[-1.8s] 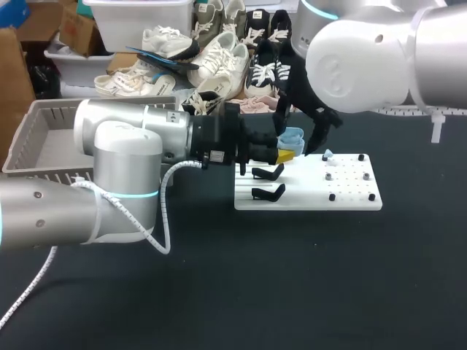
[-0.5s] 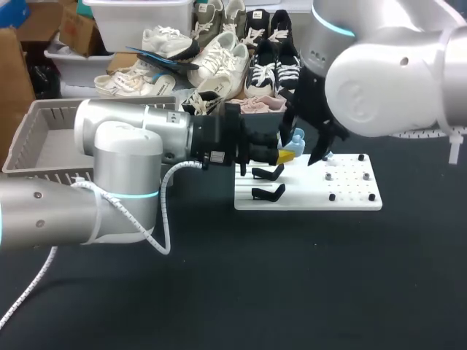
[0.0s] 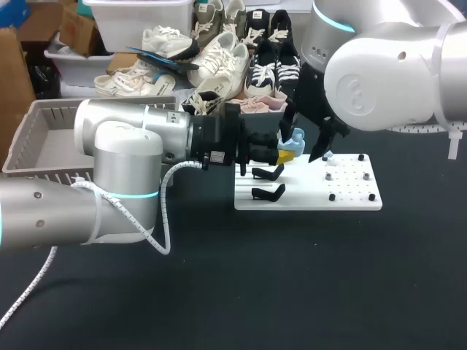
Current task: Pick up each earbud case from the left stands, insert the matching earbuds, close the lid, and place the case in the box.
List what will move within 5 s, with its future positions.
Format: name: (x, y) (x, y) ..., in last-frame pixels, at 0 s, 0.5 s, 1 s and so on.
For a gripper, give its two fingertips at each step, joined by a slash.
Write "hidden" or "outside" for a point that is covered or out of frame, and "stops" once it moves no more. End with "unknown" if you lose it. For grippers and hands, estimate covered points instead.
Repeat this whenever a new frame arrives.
robot's right gripper: (290, 142)/(313, 160) (289, 141)/(312, 158) (290, 145)/(314, 162) (292, 140)/(317, 158) (307, 133)/(340, 151) (334, 119)/(375, 132) (336, 128)/(369, 137) (335, 142)/(363, 153) (324, 145)/(351, 154) (320, 148)/(345, 157) (322, 152)/(343, 160)

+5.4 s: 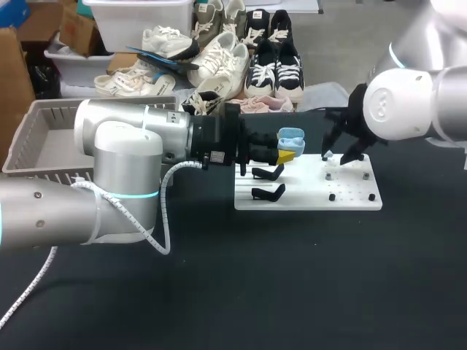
light blue earbud: (328, 154) (328, 154) (328, 154) (329, 154) (331, 145) (333, 137) (335, 128) (319, 135) (304, 141) (294, 143) (292, 141)
robot's right gripper: (326, 154)/(342, 160) (323, 154)/(338, 160) (322, 155)/(336, 161) (325, 155)/(335, 160) (327, 156)/(333, 159) (325, 144)/(331, 146) (333, 130)/(339, 132) (330, 130)/(337, 131) (303, 144)/(310, 143) (291, 136)/(298, 134) (289, 134)/(296, 132)

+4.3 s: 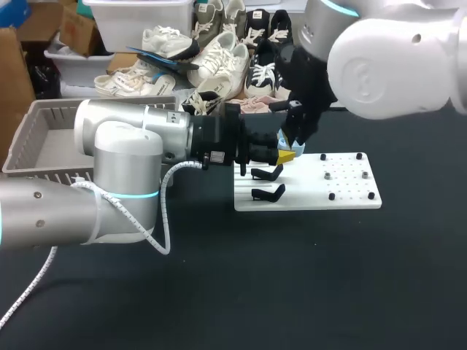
light blue earbud: (295, 144) (292, 142) stops
robot's right gripper: (292, 143)/(299, 141) (292, 132)/(298, 130) (286, 137)/(292, 135) (286, 138)/(293, 136) (285, 139)/(292, 137) (285, 138)/(292, 136) (286, 135)/(293, 134) (289, 135)/(295, 134) (289, 138)/(296, 136) stops

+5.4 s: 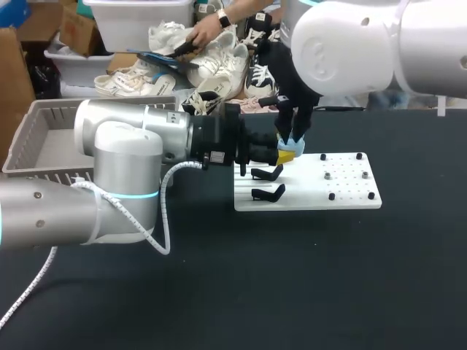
light blue earbud case: (291, 143) (291, 143) (291, 143) (292, 144) (292, 144) (292, 143) (292, 143) (292, 143) (292, 143) (291, 145) (268, 143)
robot's right gripper: (287, 140)/(294, 139) (285, 139)/(292, 138) (286, 141)/(293, 139) (287, 142)/(293, 140) (286, 142)/(295, 140) (285, 141)/(296, 139) (291, 121)/(303, 119) (296, 119)/(306, 118) (294, 124)/(303, 123) (299, 128)/(308, 127) (315, 116)/(326, 116)

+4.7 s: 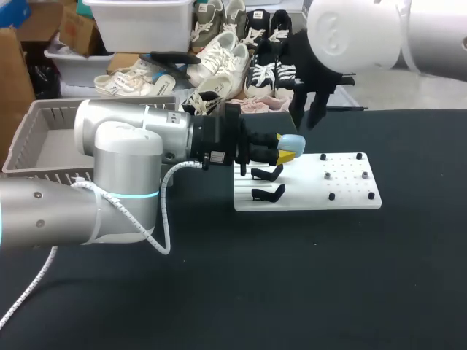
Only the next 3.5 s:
light blue earbud case: (291, 146) (252, 141) (213, 137) (183, 133) (165, 129) (151, 126) (151, 136) (153, 159)
robot's left gripper: (292, 145)/(293, 154) (286, 139)/(288, 149) (231, 130)/(233, 140) (165, 132)/(169, 142) (139, 127)/(145, 136) (148, 127)/(154, 135) (148, 133)/(154, 140) (148, 114)/(162, 133)
robot's right gripper: (300, 126)/(309, 126) (333, 122)/(344, 123) (363, 149)/(373, 151) (364, 151)/(374, 153) (361, 152)/(370, 155) (367, 154)/(376, 156) (363, 154)/(373, 157) (362, 151)/(371, 154)

